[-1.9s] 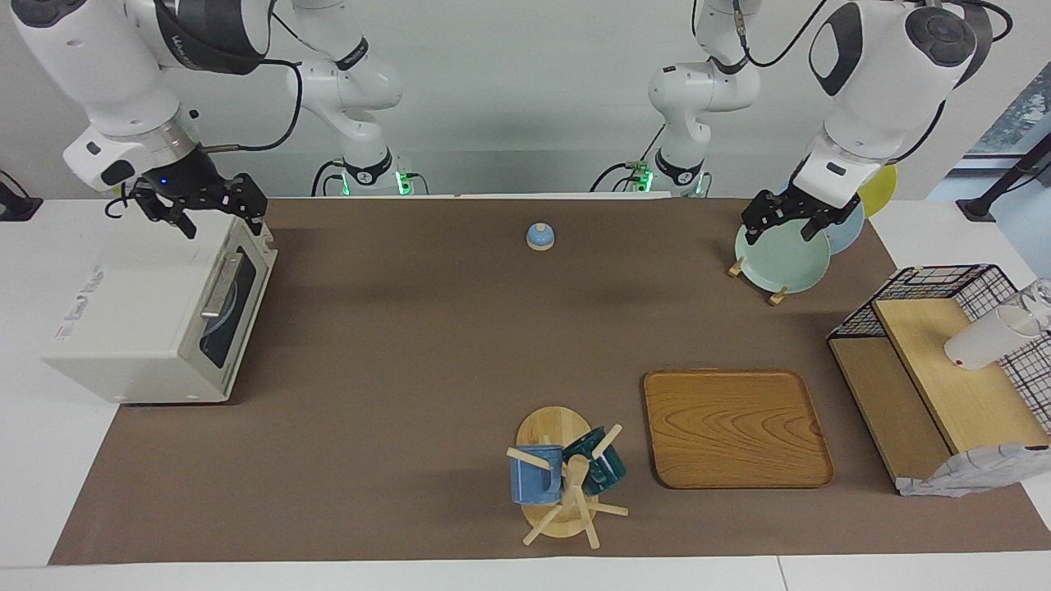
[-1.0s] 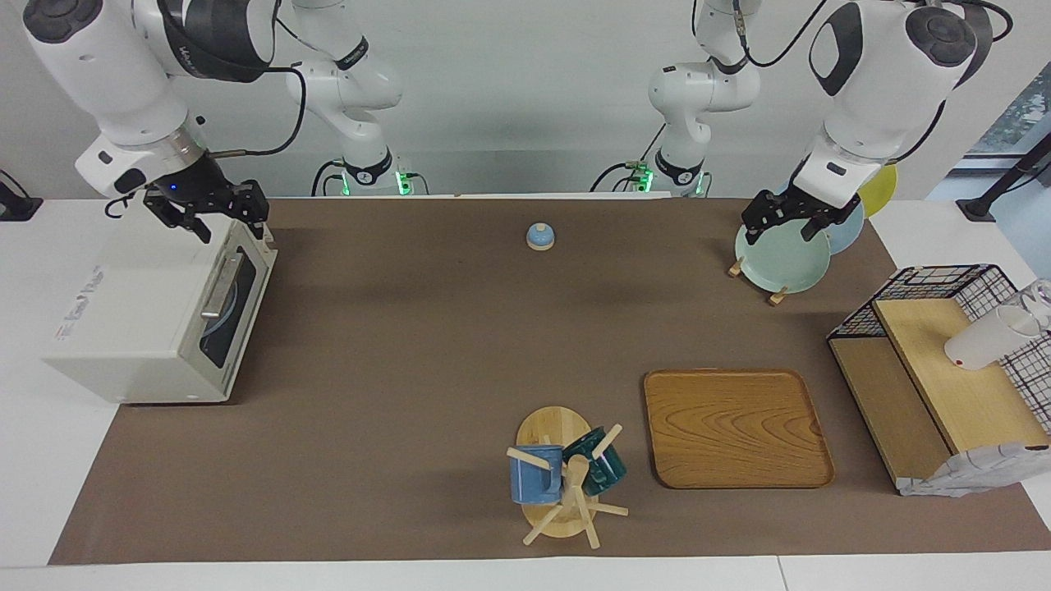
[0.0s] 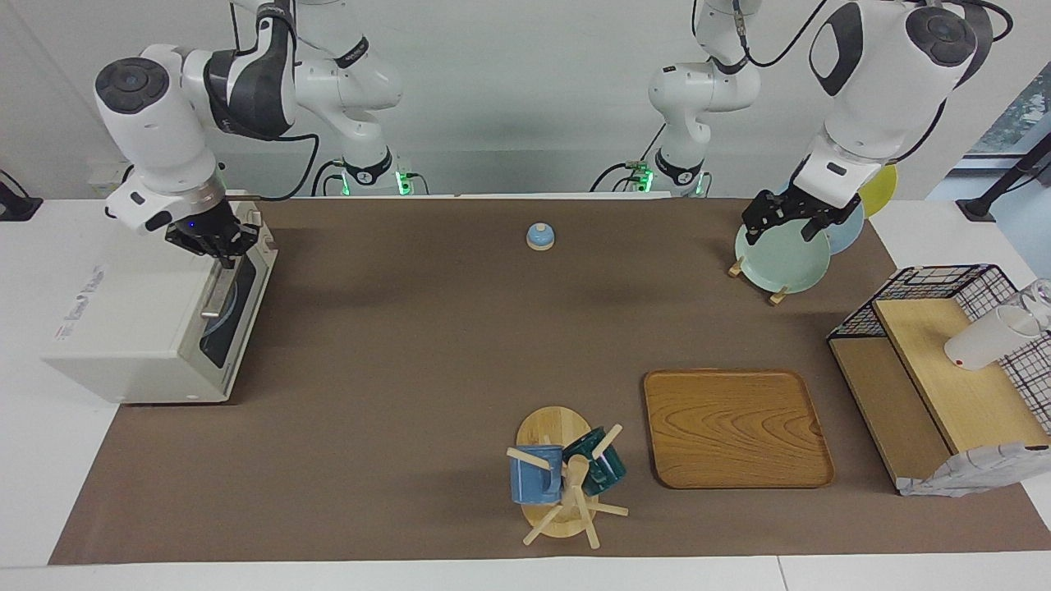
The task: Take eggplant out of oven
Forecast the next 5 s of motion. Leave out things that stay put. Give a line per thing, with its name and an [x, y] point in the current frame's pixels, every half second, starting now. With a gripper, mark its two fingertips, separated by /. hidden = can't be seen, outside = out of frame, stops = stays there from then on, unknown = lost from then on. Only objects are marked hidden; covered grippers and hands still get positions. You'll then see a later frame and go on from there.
oven door: [235, 307] [235, 307] [235, 307] [246, 308] [268, 317] [280, 327] [287, 331] stops
light blue plate: [218, 304] [218, 304] [218, 304] [218, 304] [220, 304] [227, 304] [234, 305] stops
dark purple eggplant: hidden hidden hidden hidden [210, 302] [221, 303] [231, 305] [234, 307] stops
robot's right gripper: [229, 265]/[229, 265] [221, 267]/[222, 267] [224, 273]/[224, 273] [262, 282]/[263, 282] [307, 303]/[307, 303] [329, 322]/[329, 322] [335, 328]/[336, 328] [341, 323]/[342, 323] [282, 300]/[313, 300] [273, 301]/[300, 301] [281, 302]/[287, 302]

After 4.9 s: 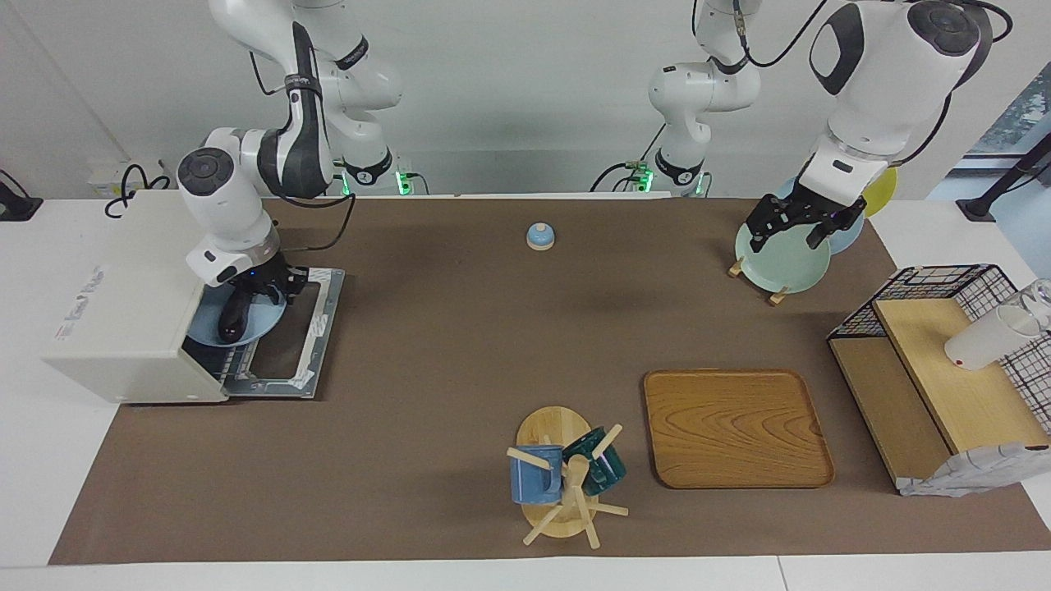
light blue plate: [236, 305] [266, 308] [319, 303] [442, 284] [500, 304] [534, 318] stops
dark purple eggplant: [235, 307] [266, 308] [321, 301] [442, 282] [500, 303] [534, 317] stops
robot's left gripper: [759, 248]/[811, 244] [759, 248]/[811, 244] [759, 248]/[811, 244] [760, 249]/[812, 245] [762, 252]/[815, 248] [762, 252]/[815, 248] [761, 254]/[814, 250] [665, 287]/[717, 286] [559, 330]/[606, 330] [526, 331]/[570, 333] [520, 331]/[561, 332]
robot's right gripper: [278, 302]/[290, 301] [290, 302]/[291, 301] [359, 285]/[360, 285] [488, 271]/[489, 271] [570, 301]/[571, 301] [571, 308]/[580, 306] [514, 293]/[532, 293] [363, 304]/[363, 304] [341, 324]/[342, 324] stops

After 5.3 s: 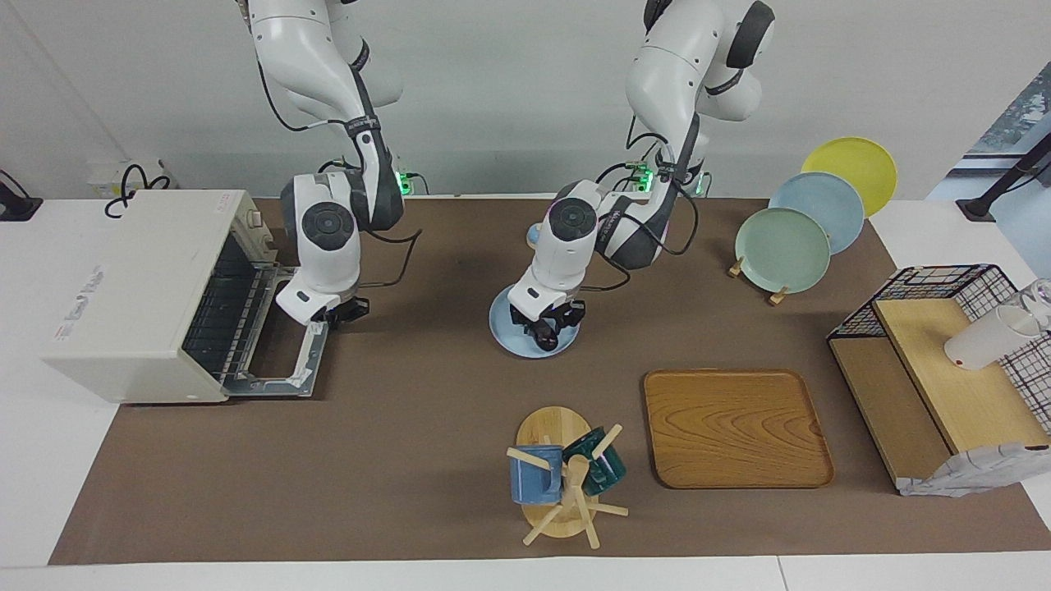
oven door: [286, 330] [259, 313] [240, 307] stops
dark purple eggplant: [535, 317] [538, 321] [622, 351] [711, 396] [739, 418] stops
robot's left gripper: [524, 333]/[556, 334] [532, 336]/[549, 336] [621, 361]/[640, 359] [712, 408]/[731, 407] [736, 433]/[755, 432] [730, 431]/[762, 430] [756, 400]/[809, 396] [791, 271]/[849, 264] [776, 218]/[832, 210] [775, 211]/[826, 204] [771, 202]/[823, 195]
robot's right gripper: [333, 327]/[334, 327] [286, 293]/[287, 293] [237, 271]/[238, 271] [227, 226]/[233, 226] [218, 231]/[251, 228] [210, 229]/[271, 222] [217, 231]/[276, 226] [202, 230]/[262, 226] stops

